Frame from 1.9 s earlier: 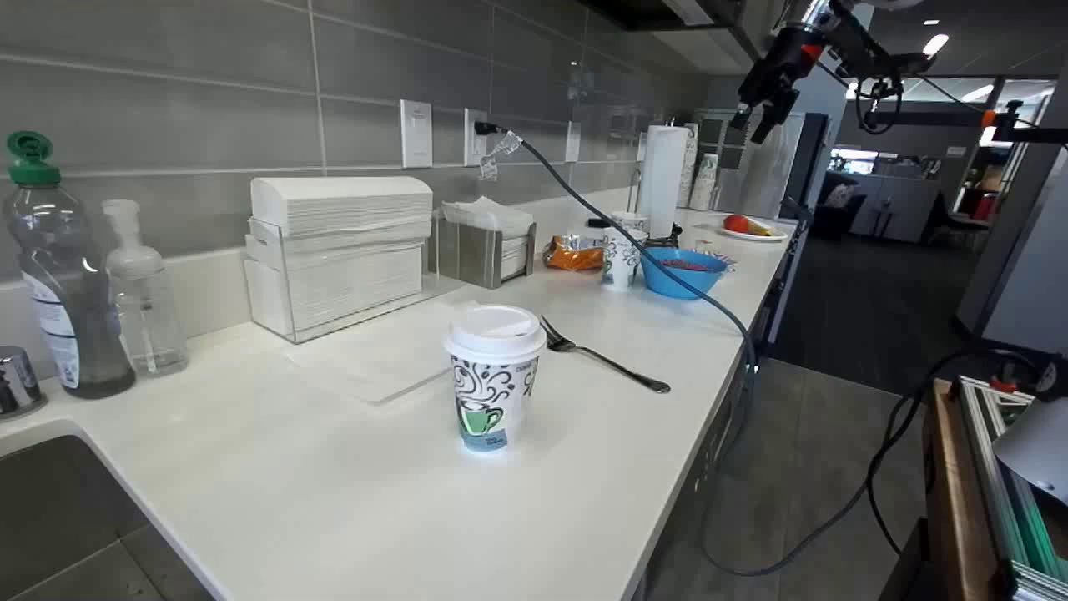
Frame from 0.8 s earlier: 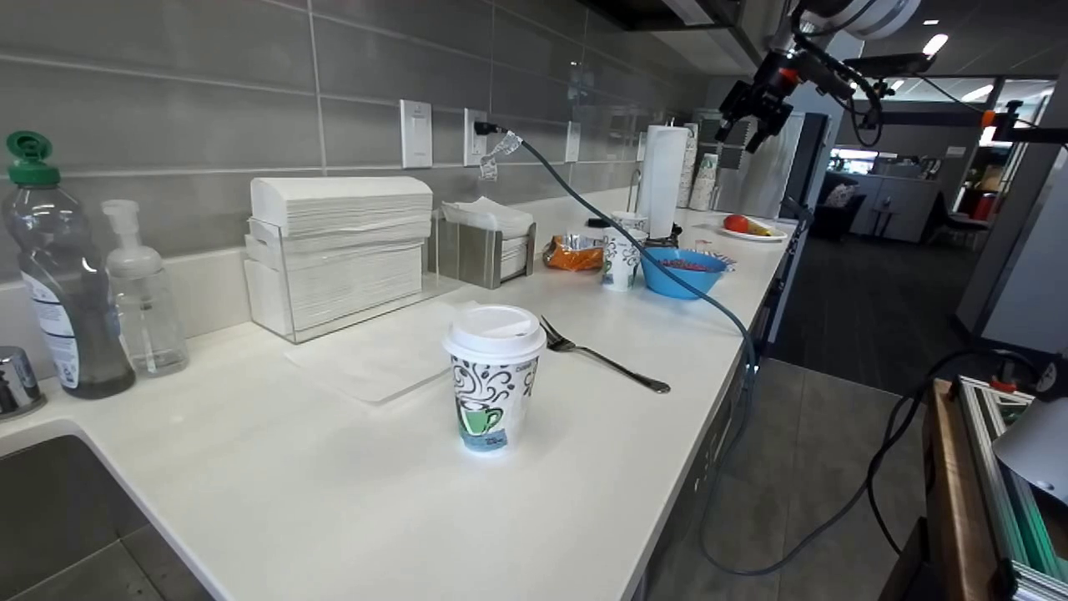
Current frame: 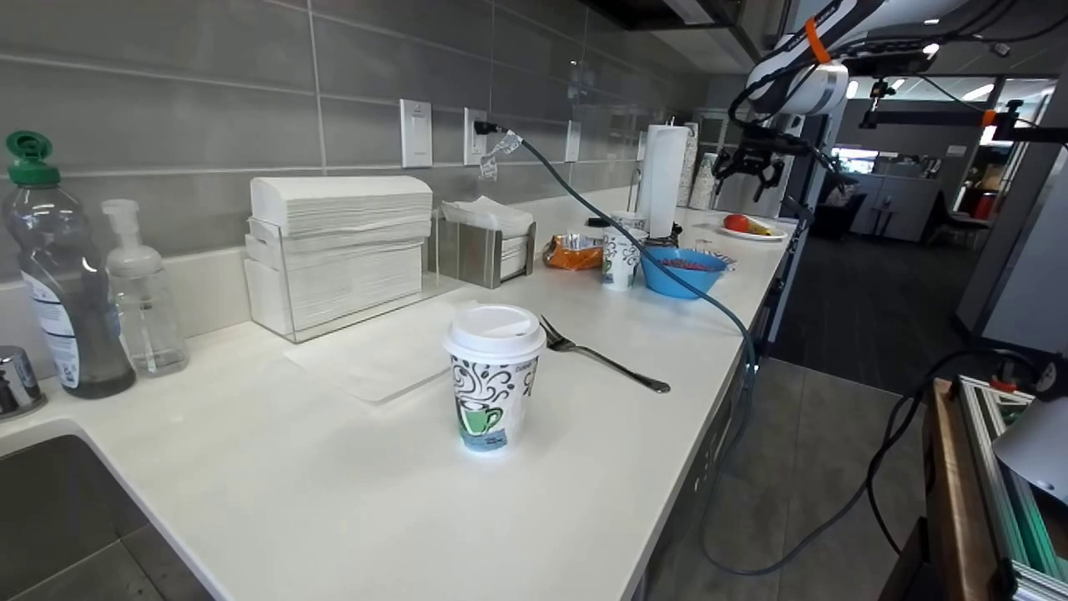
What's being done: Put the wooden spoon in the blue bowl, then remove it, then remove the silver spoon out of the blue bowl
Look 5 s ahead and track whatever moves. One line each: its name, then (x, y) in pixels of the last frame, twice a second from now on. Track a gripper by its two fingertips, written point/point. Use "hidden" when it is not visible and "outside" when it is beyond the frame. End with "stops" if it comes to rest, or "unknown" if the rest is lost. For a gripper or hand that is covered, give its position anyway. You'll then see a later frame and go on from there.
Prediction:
wooden slotted spoon: (694, 250) (694, 250) (694, 250) (694, 250) (694, 250) (694, 250) (694, 250) (693, 251) (694, 249) (691, 241) (694, 224)
patterned paper bowl: (711, 264) (711, 264) (711, 264) (711, 264) (711, 264) (711, 264) (711, 264) (730, 268) (741, 270) stops
gripper: (754, 201)/(719, 195) (754, 205)/(718, 199) (747, 223)/(712, 216) (737, 241)/(705, 235) (733, 245)/(702, 239) (727, 255)/(697, 248) (719, 256)/(699, 253) (709, 254)/(700, 252) (714, 249)/(706, 247) (724, 239)/(715, 238) (727, 219)/(718, 217)

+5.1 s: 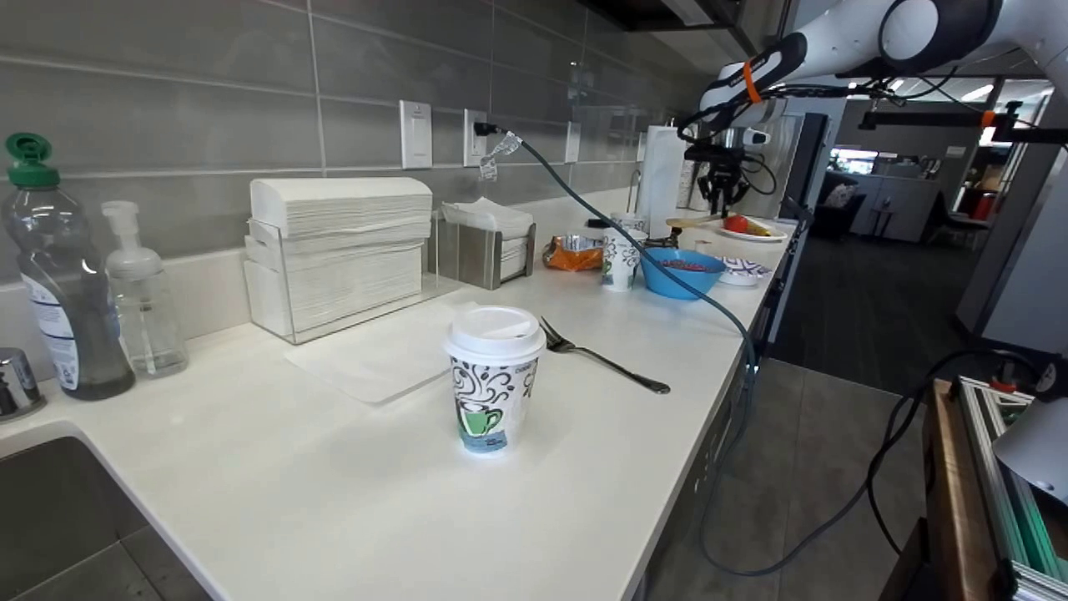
wooden slotted spoon: (694, 222) (690, 223) (694, 229) (696, 227) (687, 225) (683, 227) (682, 231) (681, 233) (679, 240) (674, 209) (679, 225)
gripper: (725, 217)/(716, 215) (716, 210)/(706, 208) (719, 207)/(708, 205) (720, 197)/(710, 193) (713, 196)/(703, 192) (704, 195)/(695, 190) (705, 197)/(696, 192) (713, 207)/(704, 202) (728, 228)/(720, 223) (725, 211)/(718, 207) (729, 220)/(722, 217)

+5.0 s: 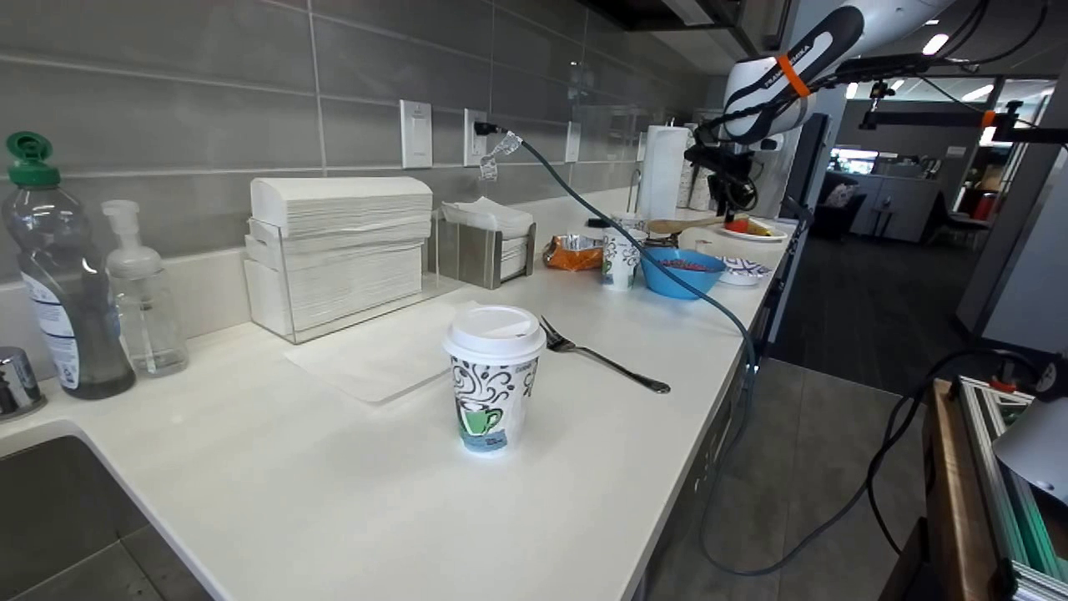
wooden slotted spoon: (679, 225) (682, 241) stops
gripper: (729, 220)/(722, 217) (727, 234)/(719, 230) (726, 249)/(718, 246) (726, 248)/(707, 242) (726, 221)/(690, 213) (748, 201)/(707, 192) (750, 207)/(708, 197) (734, 243)/(692, 232) (737, 263)/(695, 255) (730, 257)/(690, 251) (720, 262)/(691, 259)

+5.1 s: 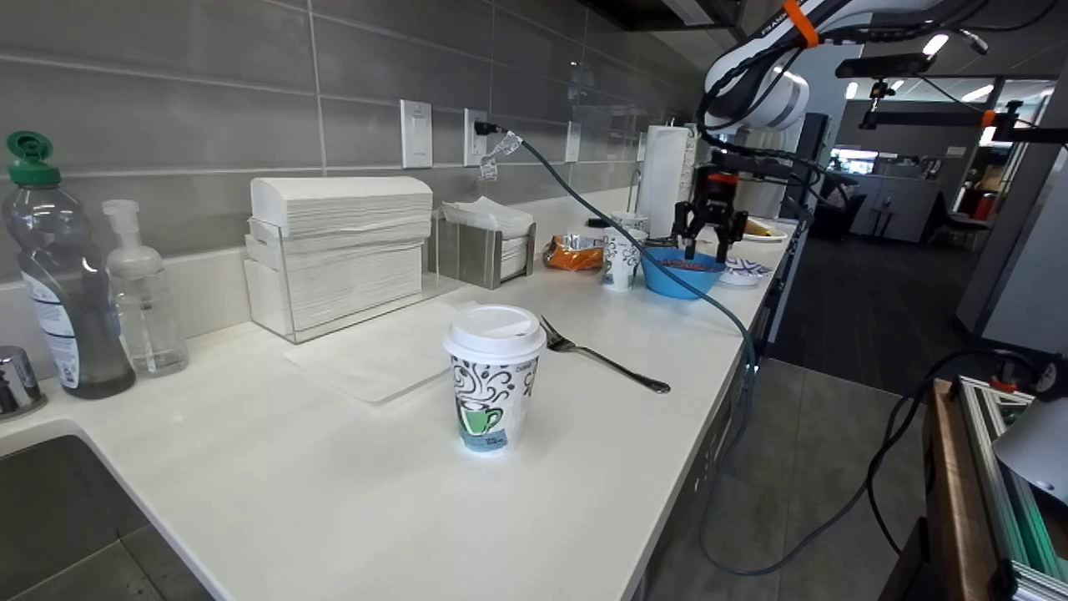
silver spoon: (686, 264) (686, 264) (686, 264) (688, 265) (688, 265) (687, 260) (688, 240) (704, 219) (712, 207) (714, 198) (719, 185)
gripper: (720, 263)/(691, 260) (716, 267)/(692, 264) (712, 272)/(693, 270) (704, 276)/(698, 276) (697, 274)/(693, 273) (691, 269)/(687, 268) (695, 249)/(691, 247) (713, 225)/(710, 221) (725, 213)/(723, 208) (725, 207)/(723, 202) (727, 191)/(725, 186)

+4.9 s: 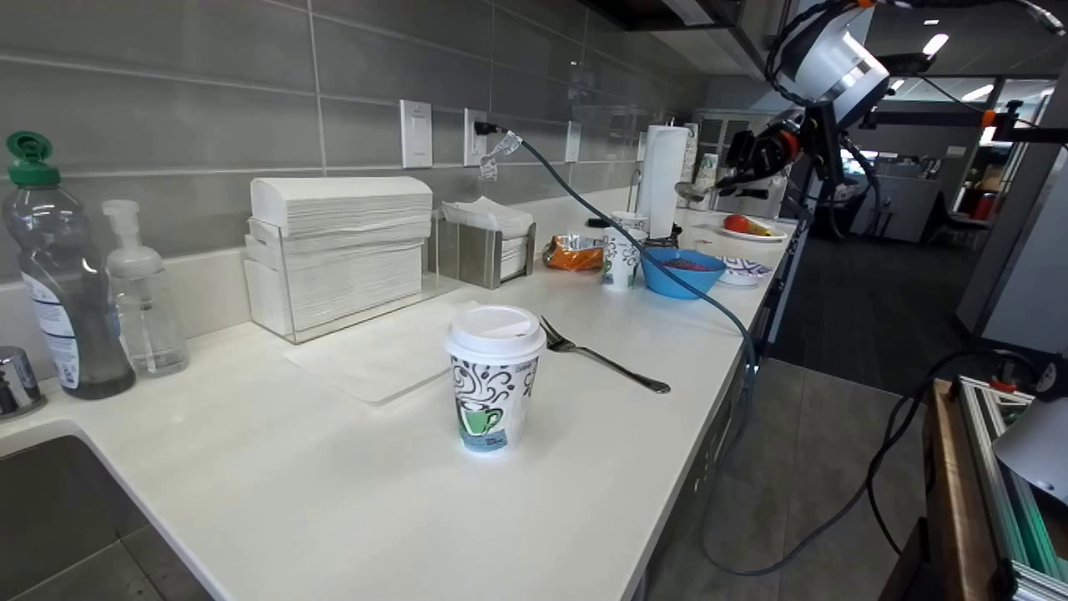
silver spoon: (714, 190) (733, 172) (739, 162) (743, 157) (736, 170) (707, 195) (699, 204) (698, 211) (703, 233) (687, 267) (666, 301)
gripper: (725, 197)/(724, 191) (733, 179)/(732, 173) (742, 163)/(741, 157) (742, 162)/(741, 156) (734, 176)/(733, 170) (716, 200)/(715, 194) (702, 214)/(700, 210) (718, 219)/(715, 217) (726, 242)/(724, 241) (695, 270)/(693, 270) (674, 309)/(672, 310)

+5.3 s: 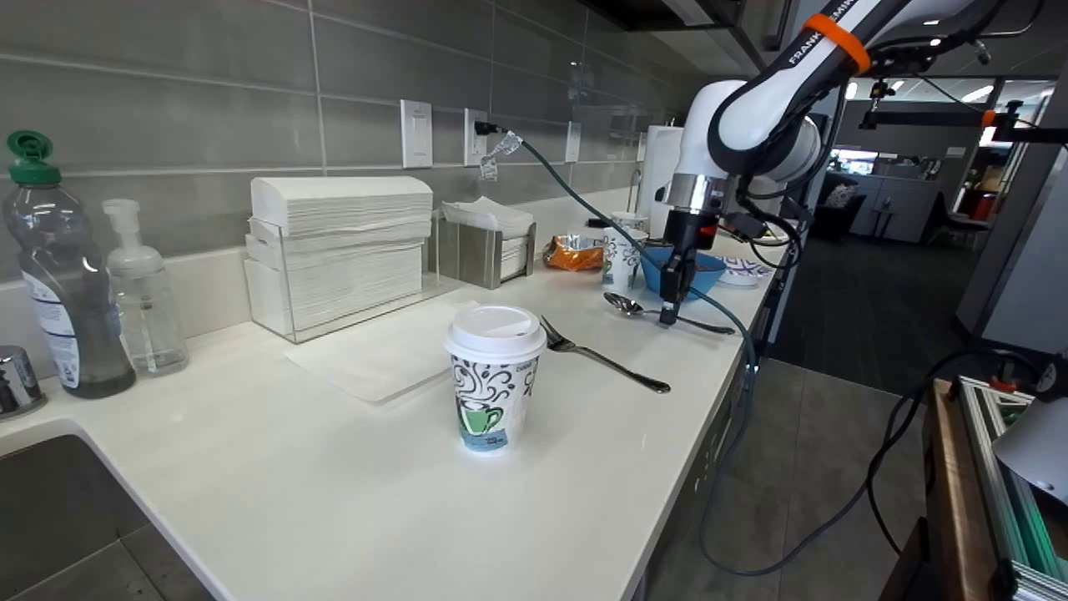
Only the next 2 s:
gripper: (668, 322)/(667, 323) (665, 325)/(663, 327) (655, 293)/(643, 297) (678, 197)/(659, 192) (734, 147)/(711, 139)

